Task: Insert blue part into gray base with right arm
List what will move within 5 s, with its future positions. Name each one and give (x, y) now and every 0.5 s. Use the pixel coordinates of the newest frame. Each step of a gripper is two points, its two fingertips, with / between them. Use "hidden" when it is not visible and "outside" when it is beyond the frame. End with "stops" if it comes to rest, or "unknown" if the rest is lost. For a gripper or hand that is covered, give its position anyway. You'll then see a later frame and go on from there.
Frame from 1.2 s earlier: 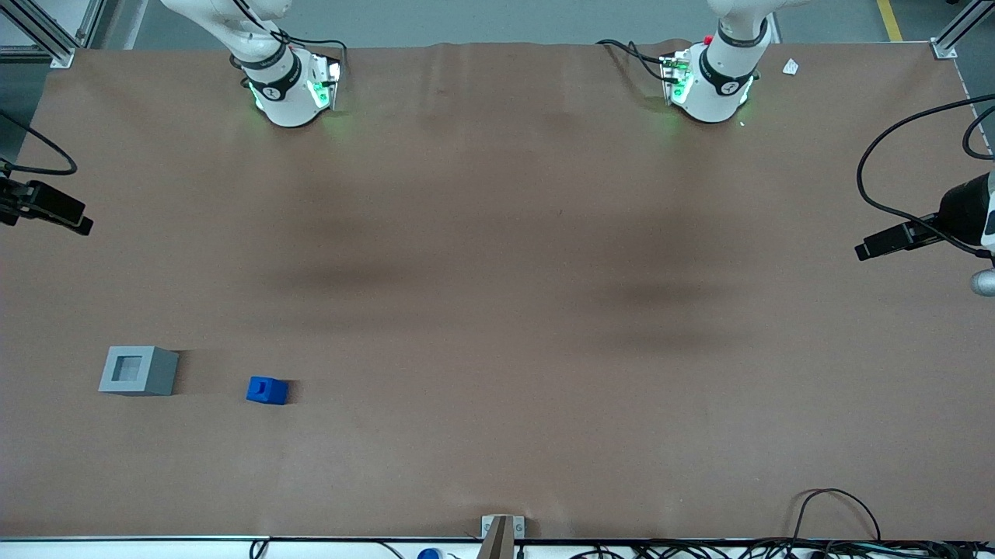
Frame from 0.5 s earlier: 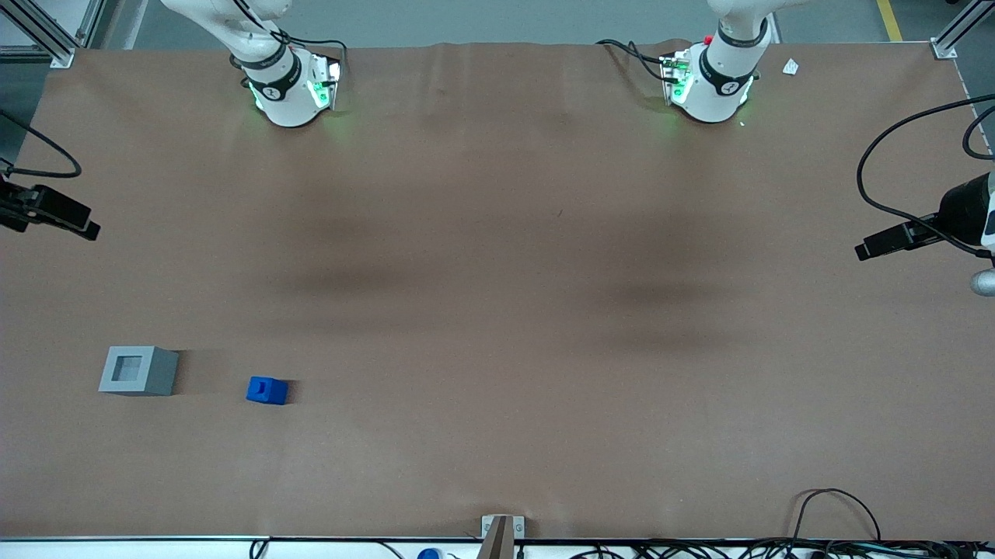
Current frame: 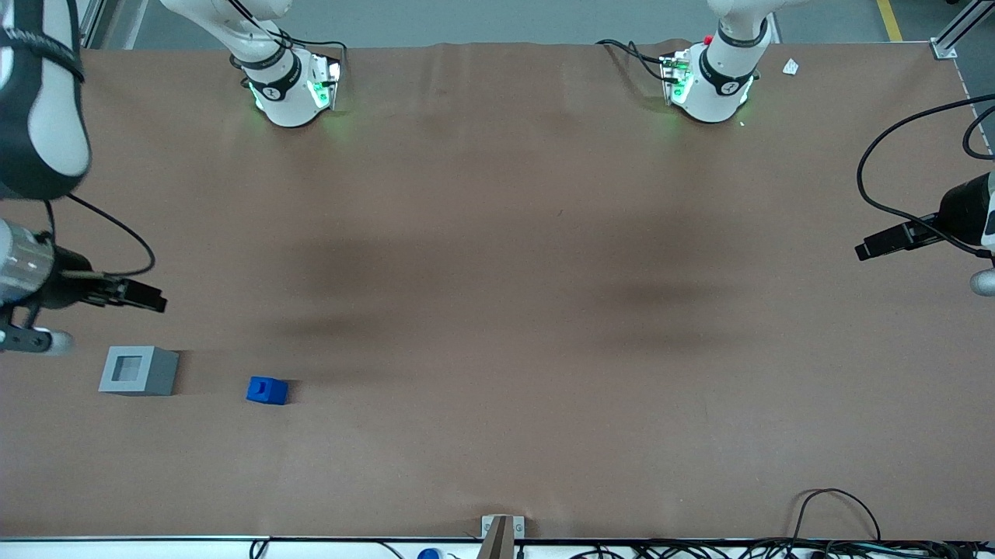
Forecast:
blue part: (267, 390) (267, 390) (267, 390) (267, 390) (267, 390) (265, 391) (254, 396) (179, 390) (134, 381) (117, 374) (109, 365)
gripper: (109, 301)/(163, 306) (170, 349)/(216, 354) (211, 370)/(254, 372) (239, 377)/(280, 380) (251, 385)/(289, 389) (257, 388)/(280, 391) (242, 393)/(265, 395) (162, 387)/(185, 387) (121, 381)/(145, 380) (104, 372)/(127, 372) (96, 362)/(119, 363)

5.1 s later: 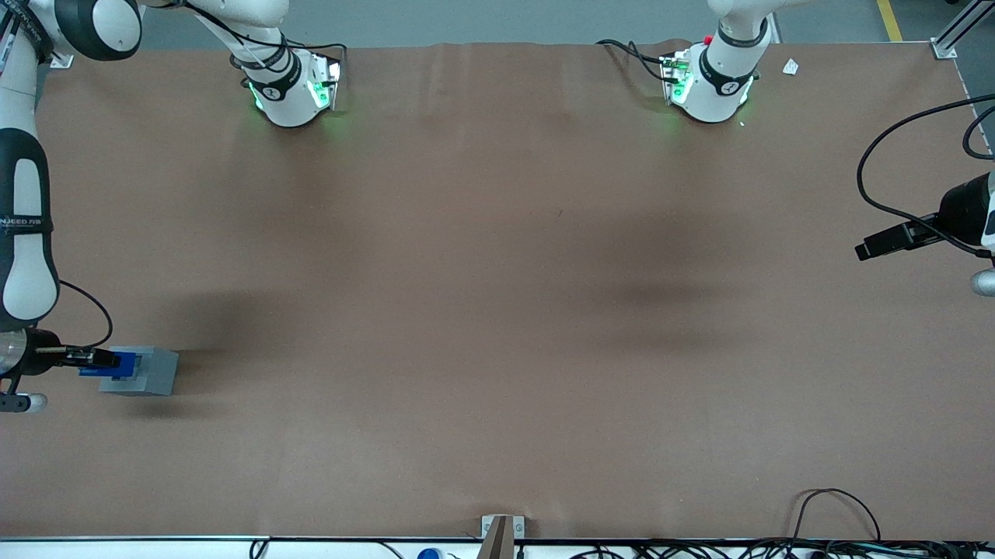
gripper: (96, 362)/(119, 362) (101, 360)/(124, 360) (102, 364)/(125, 365) (104, 368)/(127, 369) (97, 369)/(132, 370) (93, 366)/(135, 367) (71, 353)/(115, 354) (25, 314)/(78, 315) (24, 249)/(86, 254) (44, 214)/(112, 217) (49, 182)/(119, 183)

